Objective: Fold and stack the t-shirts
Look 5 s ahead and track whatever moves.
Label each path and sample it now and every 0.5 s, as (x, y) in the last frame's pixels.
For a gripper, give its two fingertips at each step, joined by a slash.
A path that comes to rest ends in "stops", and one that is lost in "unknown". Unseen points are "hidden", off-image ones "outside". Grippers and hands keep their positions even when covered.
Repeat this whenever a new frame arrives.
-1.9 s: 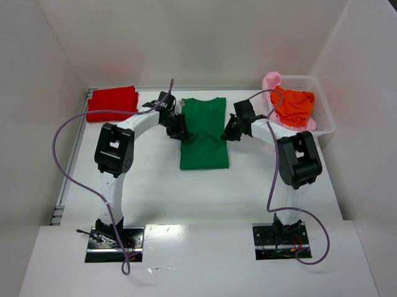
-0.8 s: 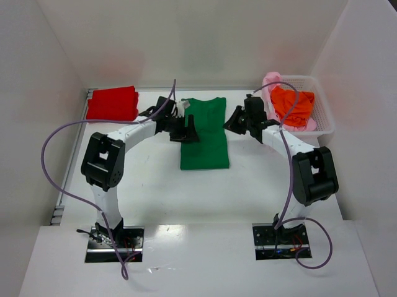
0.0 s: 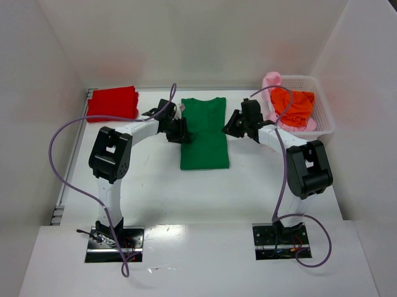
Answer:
robot's left gripper: (182, 142)/(190, 142) (183, 138)/(190, 137) (185, 136)/(185, 136) (185, 129)/(185, 129) (173, 128)/(185, 126) (187, 128)/(187, 128) (188, 137)/(188, 137) (185, 129)/(185, 129) (174, 124)/(184, 121) (170, 148)/(185, 146) (170, 164)/(187, 163)
robot's right gripper: (223, 130)/(225, 131) (223, 130)/(225, 131) (223, 130)/(225, 132) (223, 131)/(225, 132) (223, 131)/(226, 132) (221, 133)/(221, 133) (221, 136)/(221, 136) (220, 136)/(220, 136) (226, 126)/(227, 126) (224, 137)/(239, 145) (217, 156)/(232, 161)

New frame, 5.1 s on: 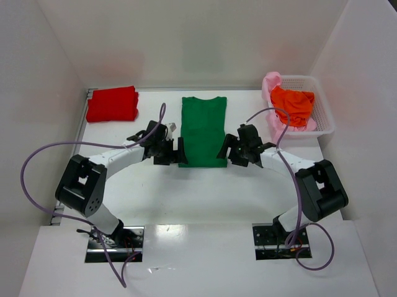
green t-shirt: (203, 133) (203, 133) (203, 133) (203, 133) (203, 134) (202, 140) (197, 140) (197, 142) (197, 140) (197, 138) (198, 135)
robot's left gripper: (170, 164)/(187, 163) (172, 167)/(187, 166) (176, 166)/(187, 165) (181, 167)/(183, 167) (182, 168)/(182, 168) (178, 169)/(178, 169) (173, 155)/(173, 155) (171, 144)/(171, 144) (172, 128)/(172, 128) (170, 127)/(170, 127) (170, 124)/(171, 124)
robot's right gripper: (218, 157)/(232, 162) (223, 162)/(229, 165) (223, 164)/(227, 166) (225, 165)/(225, 165) (226, 167)/(226, 167) (229, 167)/(229, 167) (228, 144)/(228, 144) (224, 135)/(224, 135) (222, 118)/(222, 118) (217, 115)/(217, 115) (217, 114)/(217, 114)

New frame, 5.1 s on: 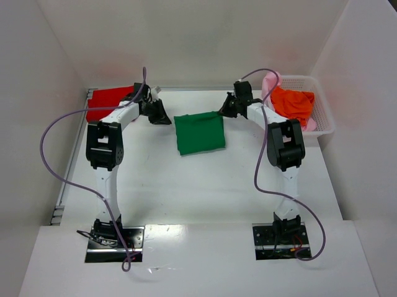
green t-shirt: (200, 133) (202, 132) (202, 132) (202, 132) (202, 133) (202, 133) (202, 133) (202, 133) (202, 133) (205, 130) (207, 127)
robot's left gripper: (170, 123)/(171, 123) (168, 116)/(175, 114) (171, 117)/(176, 115) (175, 117)/(179, 116) (182, 113)/(186, 111) (178, 117)/(188, 113) (175, 113)/(183, 109) (178, 114)/(183, 112) (184, 114)/(184, 114) (186, 109)/(186, 109) (195, 97)/(195, 97)
robot's right gripper: (219, 113)/(219, 113) (219, 110)/(224, 112) (222, 116)/(227, 119) (224, 131)/(224, 131) (225, 131)/(227, 132) (221, 112)/(229, 115) (219, 119)/(226, 121) (220, 117)/(221, 117) (220, 117)/(220, 117) (223, 108)/(223, 108) (227, 116)/(227, 116)

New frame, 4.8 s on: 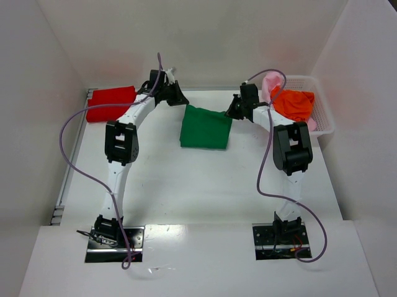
green t-shirt: (206, 128) (207, 126) (212, 127) (215, 127) (215, 127) (215, 127) (215, 126) (205, 129) (199, 132) stops
robot's left gripper: (189, 103)/(189, 103) (196, 100)/(196, 100) (193, 102)/(198, 101) (188, 105)/(200, 102) (184, 108)/(197, 106) (162, 72)/(180, 73) (140, 63)/(163, 64) (107, 75)/(134, 76) (137, 113)/(158, 112) (161, 123)/(177, 122) (167, 132)/(182, 130)
robot's right gripper: (225, 114)/(225, 114) (231, 113)/(231, 113) (239, 117)/(239, 117) (243, 120)/(244, 121) (242, 119)/(251, 125) (240, 120)/(247, 124) (240, 118)/(240, 119) (225, 114)/(226, 114) (208, 110)/(223, 115) (218, 109)/(233, 114) (222, 127)/(235, 131)

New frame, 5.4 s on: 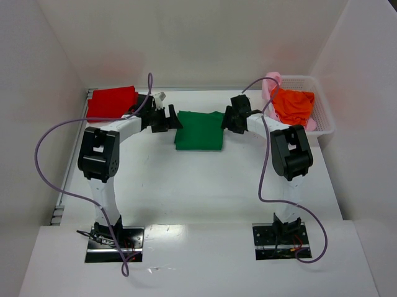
green t-shirt: (200, 131) (200, 131) (200, 131) (200, 131) (200, 131) (198, 131) (196, 132) (192, 133) (191, 134) (191, 134) (184, 129)
robot's left gripper: (168, 130)/(182, 127) (170, 131)/(184, 128) (172, 132)/(185, 129) (176, 132)/(189, 129) (177, 132)/(190, 128) (178, 132)/(191, 127) (170, 134)/(183, 128) (170, 134)/(182, 128) (171, 135)/(180, 130) (175, 136)/(176, 135) (172, 132)/(172, 132)
robot's right gripper: (223, 127)/(233, 131) (221, 129)/(233, 133) (222, 128)/(233, 131) (217, 125)/(228, 129) (214, 123)/(224, 126) (212, 122)/(221, 125) (209, 123)/(218, 126) (202, 125)/(211, 128) (202, 126)/(211, 128) (202, 126)/(211, 128) (200, 125)/(216, 128)

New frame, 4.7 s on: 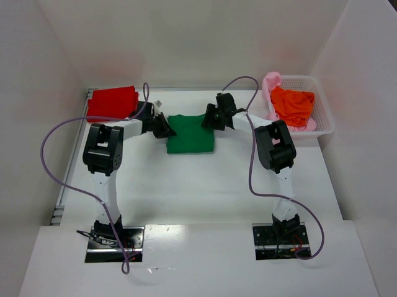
green t-shirt: (191, 134) (177, 124) (162, 112) (144, 98) (127, 100) (114, 99) (108, 99) (105, 99) stops
folded red t-shirt: (112, 105) (112, 105) (112, 105) (112, 105) (112, 105) (106, 106) stops
robot's left gripper: (175, 135)/(175, 135) (167, 122)/(167, 122) (148, 107)/(148, 107) (135, 90)/(135, 90) (115, 93)/(115, 93) (101, 92)/(101, 92) (85, 85)/(85, 85) (80, 97)/(96, 90) (81, 88)/(99, 82) (95, 72)/(116, 69) (95, 107)/(117, 102)
robot's right gripper: (202, 126)/(211, 128) (205, 120)/(221, 124) (225, 96)/(244, 101) (233, 114)/(252, 120) (233, 116)/(252, 122) (233, 117)/(252, 123) (231, 118)/(250, 125) (230, 119)/(249, 126) (230, 118)/(248, 125) (243, 107)/(263, 113) (243, 107)/(262, 113)

